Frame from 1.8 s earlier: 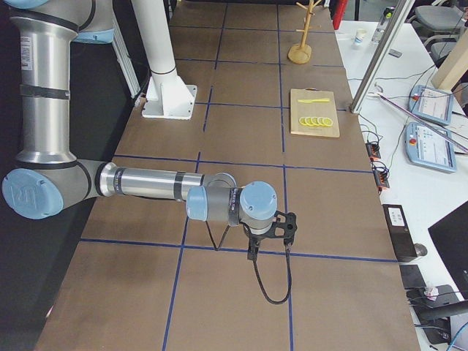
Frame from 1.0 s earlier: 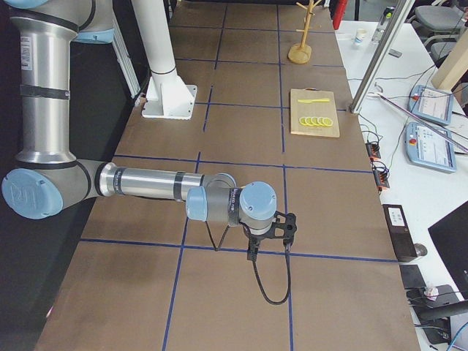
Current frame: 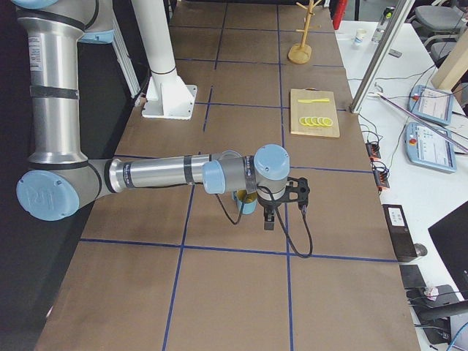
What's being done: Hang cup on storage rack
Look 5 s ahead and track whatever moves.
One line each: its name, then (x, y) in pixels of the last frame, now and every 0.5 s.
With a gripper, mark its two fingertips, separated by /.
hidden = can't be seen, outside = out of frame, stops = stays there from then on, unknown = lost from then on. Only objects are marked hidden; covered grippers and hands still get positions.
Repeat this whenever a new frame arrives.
blue cup with yellow interior: (246, 200) (246, 200) (246, 200) (246, 200) (246, 200) (247, 200) (254, 182) (263, 154) (262, 131) (256, 110) (252, 98)
robot's right gripper: (270, 199)/(269, 224) (258, 182)/(256, 204) (250, 188)/(247, 209) (247, 195)/(244, 215) (249, 199)/(246, 219) (248, 205)/(247, 211) (248, 196)/(248, 197) (262, 163)/(261, 164) (259, 122)/(259, 122) (250, 103)/(250, 104) (249, 99)/(249, 99)

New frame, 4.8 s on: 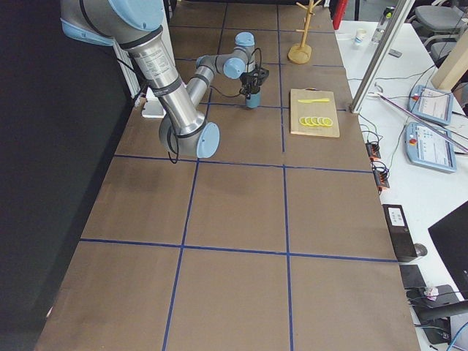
robot's left gripper: outside outside outside outside outside/(261, 2) (261, 14)/(254, 18) (265, 41)/(254, 42) (260, 67)/(247, 68) (254, 79)/(241, 80) (251, 85)/(238, 87) (251, 92)/(237, 95)
robot's right gripper: (249, 99)/(248, 99) (249, 100)/(248, 100) (251, 96)/(245, 102) (258, 87)/(249, 98) (266, 84)/(257, 97) (271, 93)/(264, 107) (279, 109)/(274, 124) (286, 124)/(283, 140) (292, 135)/(291, 152) stops

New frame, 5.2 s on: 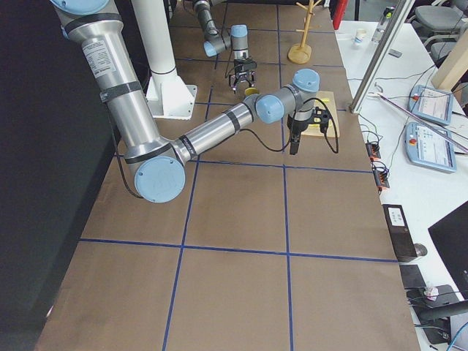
blue cup with yellow interior: (252, 100) (252, 100) (252, 100) (252, 100) (252, 100) (252, 99) (253, 99) (264, 88) (279, 74) (293, 58) (303, 43)
robot's left gripper: (249, 93)/(236, 96) (248, 95)/(235, 97) (249, 95)/(236, 97) (251, 94)/(239, 97) (251, 94)/(240, 97) (251, 95)/(240, 97) (248, 96)/(243, 98) (249, 95)/(246, 95) (265, 79)/(263, 79) (284, 59)/(284, 59) (295, 47)/(296, 47)
robot's right gripper: (294, 136)/(292, 154) (294, 137)/(292, 154) (294, 137)/(292, 154) (294, 137)/(292, 154) (294, 137)/(292, 154) (294, 137)/(293, 155) (295, 137)/(293, 154) (295, 137)/(294, 154) (302, 142)/(301, 161) (295, 174)/(299, 196) (277, 199)/(282, 223)

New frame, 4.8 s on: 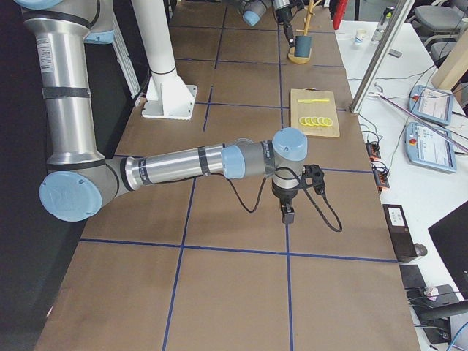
blue cup with yellow interior: (302, 46) (305, 38) (307, 30) (309, 23) (310, 22) (311, 21) (313, 20) (315, 19) stops
robot's left gripper: (291, 51)/(291, 51) (300, 44)/(302, 43) (300, 34)/(302, 32) (300, 25)/(302, 22) (301, 20)/(303, 16) (303, 22)/(304, 18) (306, 22)/(307, 18) (307, 21)/(309, 17) stops
robot's right gripper: (281, 195)/(286, 219) (275, 198)/(281, 222) (278, 193)/(284, 217) (283, 188)/(290, 212) (285, 187)/(292, 210) stops

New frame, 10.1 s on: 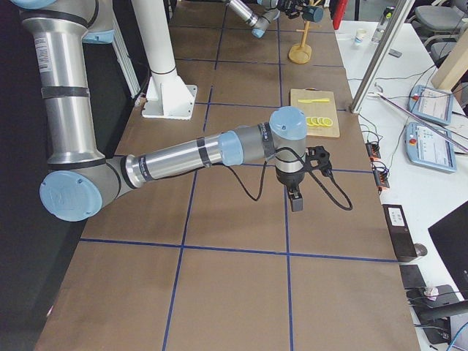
robot's left gripper: (306, 16)/(308, 12) (306, 17)/(307, 13) (306, 17)/(307, 14) (305, 19)/(307, 13) (304, 20)/(308, 10) (301, 18)/(307, 2) (290, 10)/outside outside outside outside outside
robot's right gripper: (288, 186)/(295, 209) (288, 186)/(295, 209) (288, 185)/(296, 209) (288, 185)/(296, 209) (288, 185)/(296, 209) (289, 185)/(296, 209) (287, 187)/(294, 210) (284, 190)/(291, 213) (279, 195)/(285, 219) (276, 199)/(281, 224) (275, 203)/(280, 227)

